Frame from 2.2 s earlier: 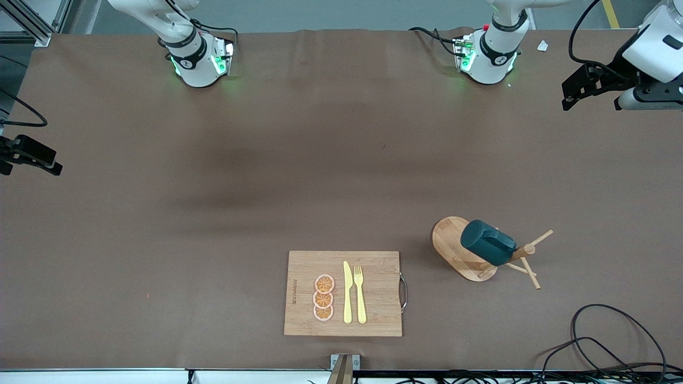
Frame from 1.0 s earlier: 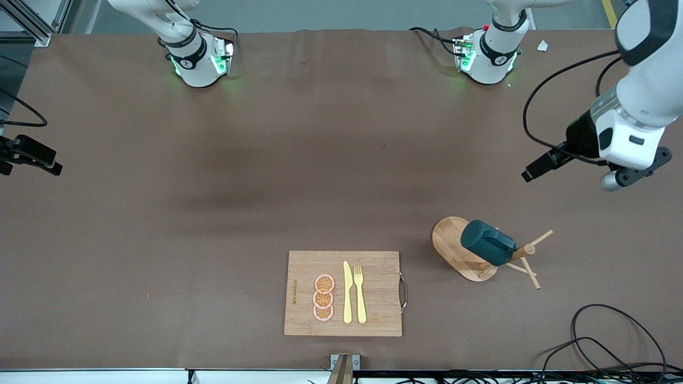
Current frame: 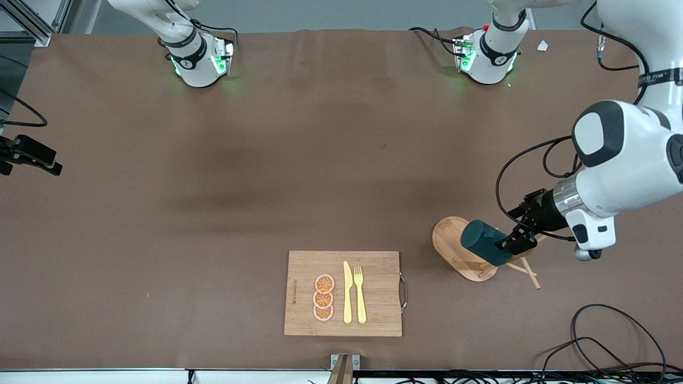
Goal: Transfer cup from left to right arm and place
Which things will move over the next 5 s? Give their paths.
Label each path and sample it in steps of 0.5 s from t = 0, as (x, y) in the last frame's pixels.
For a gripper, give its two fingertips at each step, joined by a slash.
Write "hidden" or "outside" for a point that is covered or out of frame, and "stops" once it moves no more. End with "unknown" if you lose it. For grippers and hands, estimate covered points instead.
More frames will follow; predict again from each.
dark teal cup: (488, 242) (488, 242) (488, 242) (487, 241) (476, 236) (435, 219) (394, 202) (368, 196) (352, 194) (336, 194) (323, 194)
robot's left gripper: (499, 246)/(510, 217) (489, 258)/(499, 228) (481, 257)/(491, 227) (479, 256)/(488, 230) (477, 250)/(486, 224) (438, 234)/(448, 207) (386, 210)/(400, 185) (352, 199)/(371, 180) (336, 195)/(357, 180) (321, 200)/(344, 190) (308, 196)/(332, 191)

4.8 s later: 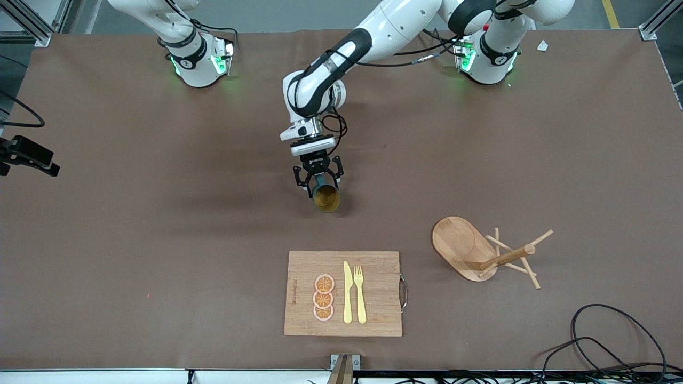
dark teal cup: (326, 194) (318, 192) (317, 190) (317, 190) (317, 190) (317, 190) (317, 190) (317, 190) (317, 190) (317, 190) (301, 197)
robot's left gripper: (312, 197)/(336, 191) (305, 197)/(329, 194) (304, 184)/(331, 182) (299, 157)/(325, 151) (297, 129)/(323, 118) (319, 139)/(348, 123) (381, 184)/(413, 165) (441, 208)/(476, 189) (492, 204)/(533, 192) (538, 178)/(583, 168) (582, 145)/(630, 142)
robot's right gripper: (9, 171)/(55, 172) (20, 176)/(65, 177) (82, 216)/(118, 216) (103, 222)/(135, 222) (110, 221)/(142, 222) (133, 215)/(164, 218) (199, 200)/(229, 211) (288, 181)/(313, 198) (312, 185)/(332, 200) (319, 193)/(323, 196) (312, 196)/(313, 197)

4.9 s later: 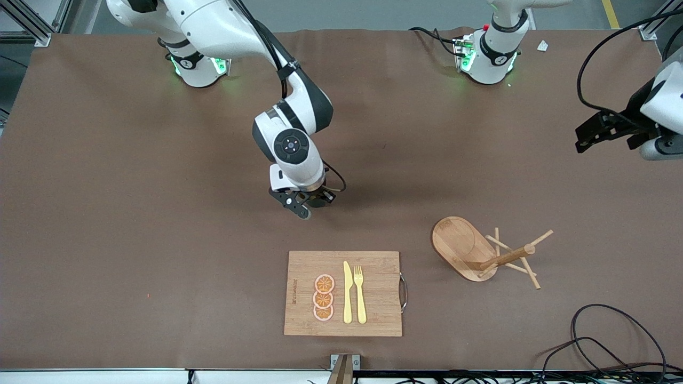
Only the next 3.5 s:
dark teal cup: (315, 191) (236, 224) (171, 244) (149, 247) stops
robot's left gripper: (579, 150)/(627, 146) (581, 123)/(630, 122) (572, 113)/(619, 112) (564, 112)/(611, 113) (564, 113)/(611, 113) (566, 115)/(613, 115) (568, 118)/(616, 118) (569, 119)/(617, 119)
robot's right gripper: (318, 195)/(319, 195) (238, 230)/(239, 231) (168, 244)/(169, 245) (150, 245)/(155, 245) (109, 251)/(138, 252) (56, 221)/(98, 220) (23, 180)/(66, 180) (23, 168)/(66, 168)

